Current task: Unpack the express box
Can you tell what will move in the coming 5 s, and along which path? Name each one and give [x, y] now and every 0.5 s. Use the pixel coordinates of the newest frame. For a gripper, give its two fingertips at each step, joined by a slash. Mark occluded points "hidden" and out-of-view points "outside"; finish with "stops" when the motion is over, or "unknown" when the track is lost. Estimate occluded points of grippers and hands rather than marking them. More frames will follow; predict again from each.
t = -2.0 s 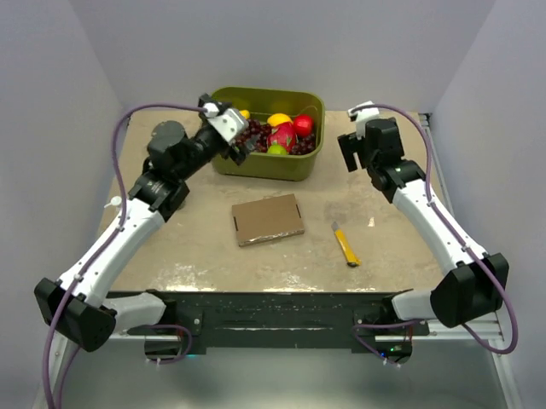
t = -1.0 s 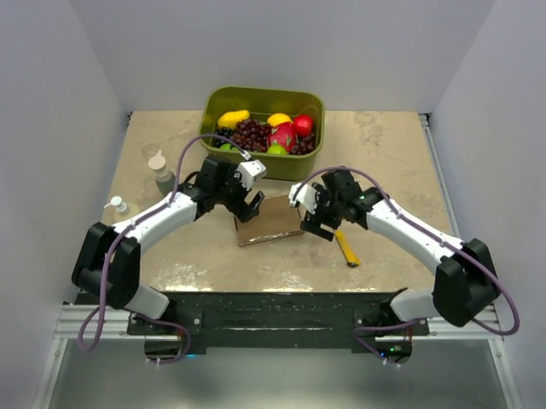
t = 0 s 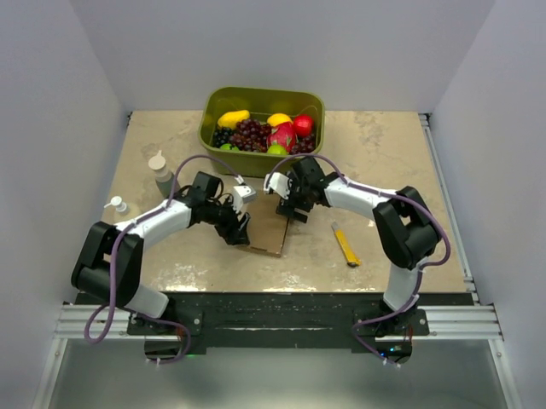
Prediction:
yellow utility knife: [346, 245] [346, 245] [346, 245] [346, 244] [317, 218] [301, 207] [295, 205] [296, 203] [290, 191] [289, 179] [289, 176]
robot's left gripper: [242, 230]/[250, 242] [245, 226]/[249, 243] [244, 204]/[254, 219] [246, 195]/[257, 209] [261, 183]/[265, 209] [282, 183]/[281, 204] [286, 189]/[283, 202] [286, 197]/[285, 199] [275, 190]/[275, 192] [284, 185]/[284, 187] [284, 184]/[284, 185]
robot's right gripper: [294, 217]/[299, 193] [322, 208]/[334, 186] [343, 248]/[353, 228] [347, 251]/[350, 244] [318, 220]/[320, 214] [299, 211]/[300, 206] [296, 210]/[297, 205] [297, 209]/[298, 204] [302, 190]/[314, 163] [294, 186]/[305, 160] [294, 182]/[296, 178]

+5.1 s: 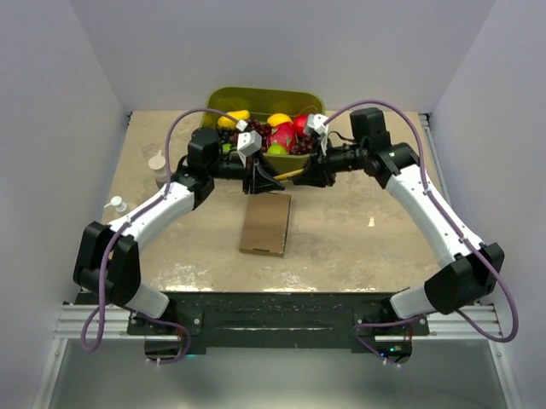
yellow utility knife: [289, 175] [292, 175] [293, 175] [293, 173] [295, 164] [298, 149] [299, 148] [299, 149] [299, 149] [300, 147] [313, 145]
robot's left gripper: [285, 180]/[285, 186] [288, 180]/[288, 186] [290, 185]/[290, 187] [293, 182]/[293, 185] [293, 181]/[293, 183] [295, 162]/[295, 164] [296, 163]/[295, 165] [298, 164]/[297, 165] [298, 167]/[298, 168] [299, 163]/[299, 165] [267, 157]/[277, 171]
robot's right gripper: [295, 180]/[295, 177] [299, 180]/[300, 177] [299, 179]/[299, 175] [297, 179]/[297, 176] [301, 178]/[305, 162] [308, 170]/[310, 151] [296, 163]/[296, 149] [292, 159]/[293, 153] [291, 159]/[292, 154] [293, 156]/[294, 152] [310, 145]/[314, 142]

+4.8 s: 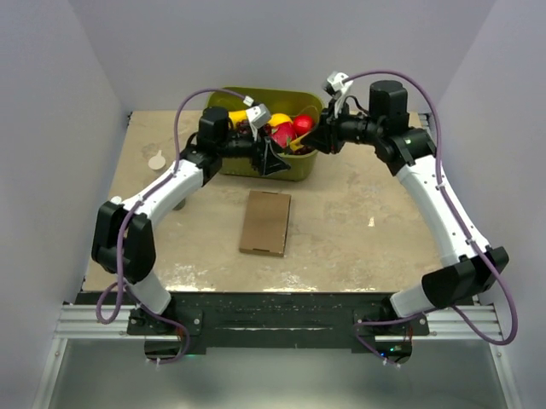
brown cardboard box: [265, 223] [265, 223] [265, 223] [265, 224] [259, 229] [258, 230] [258, 230] [258, 231] [257, 236] stops
yellow utility knife: [304, 140] [333, 156] [311, 188] [293, 191] [287, 182] [289, 174] [283, 179] [274, 182] [272, 186] [263, 186] [261, 188]
robot's left gripper: [284, 151]/[291, 165] [243, 194]/[243, 194] [233, 226]/[233, 226] [244, 256]/[244, 256] [256, 246]/[258, 249] [242, 202]/[254, 210] [239, 198]/[250, 203] [239, 201]/[248, 204] [232, 208]/[243, 210] [237, 211]/[243, 212] [237, 211]/[243, 212]
robot's right gripper: [301, 140]/[304, 137] [326, 154]/[331, 152] [309, 191]/[313, 188] [291, 196]/[294, 194] [274, 192]/[277, 189] [282, 164]/[285, 161] [277, 176]/[280, 173] [268, 183]/[271, 180] [266, 187]/[270, 184] [256, 187]/[259, 184] [255, 189]/[258, 187]

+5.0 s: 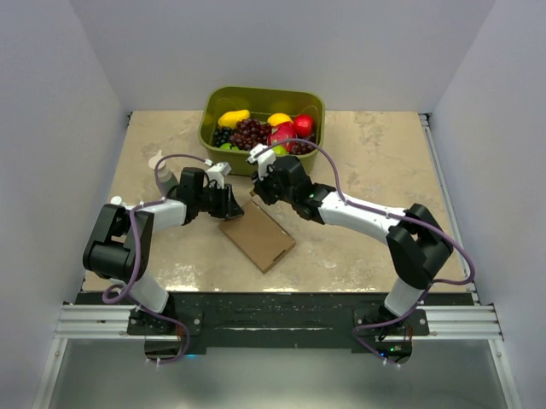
yellow utility knife: [261, 187] [261, 192] [261, 192] [259, 187] [259, 187] [260, 189] [261, 192] [266, 197] [275, 204] [283, 209] [291, 215]
robot's right gripper: [255, 189]/[258, 186] [255, 194]/[258, 191] [254, 193]/[258, 190] [251, 188]/[255, 185] [252, 189]/[255, 186] [253, 190]/[256, 187] [254, 194]/[257, 191] [260, 199]/[263, 196] [269, 205]/[272, 201] [276, 213]/[279, 209] [289, 222]/[291, 219]

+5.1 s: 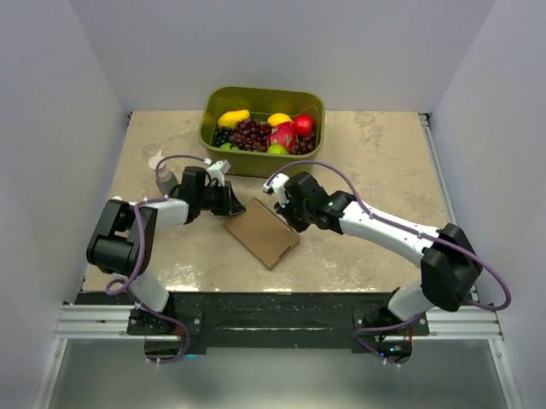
yellow utility knife: [293, 216] [297, 209] [304, 192] [318, 189] [315, 197] [310, 203] [317, 202] [324, 201] [325, 205] stops
robot's left gripper: [240, 209]/[243, 209] [241, 208]/[244, 208] [242, 204]/[247, 205] [234, 190]/[245, 199] [225, 207]/[236, 219] [223, 214]/[236, 223] [232, 202]/[245, 209] [232, 205]/[245, 213] [228, 215]/[247, 226] [232, 209]/[251, 223] [228, 198]/[241, 205]
robot's right gripper: [289, 223]/[292, 220] [296, 232]/[299, 229] [298, 184]/[302, 181] [314, 190]/[318, 187] [309, 198]/[313, 195] [302, 206]/[306, 203] [304, 199]/[307, 196] [323, 197]/[327, 195] [319, 209]/[322, 207] stops

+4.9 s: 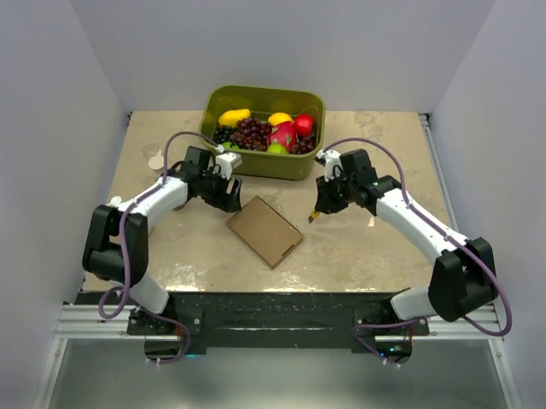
yellow utility knife: [322, 206] [322, 206] [321, 205] [321, 205] [320, 205] [319, 200] [319, 194] [320, 204] [301, 230] [303, 229] [318, 229]
robot's left gripper: [226, 201]/[241, 209] [235, 207]/[242, 211] [240, 206]/[242, 207] [240, 202]/[243, 204] [247, 204]/[248, 206] [250, 207]/[250, 207] [251, 179]/[251, 179] [244, 222]/[243, 241] [244, 215]/[242, 232] [230, 176]/[235, 193] [245, 210]/[251, 227]
robot's right gripper: [316, 208]/[320, 206] [316, 208]/[320, 206] [316, 207]/[319, 206] [315, 207]/[318, 206] [315, 207]/[318, 206] [313, 204]/[316, 202] [313, 196]/[316, 194] [316, 207]/[319, 204] [296, 235]/[298, 232] [289, 238]/[290, 234] [307, 225]/[308, 221]

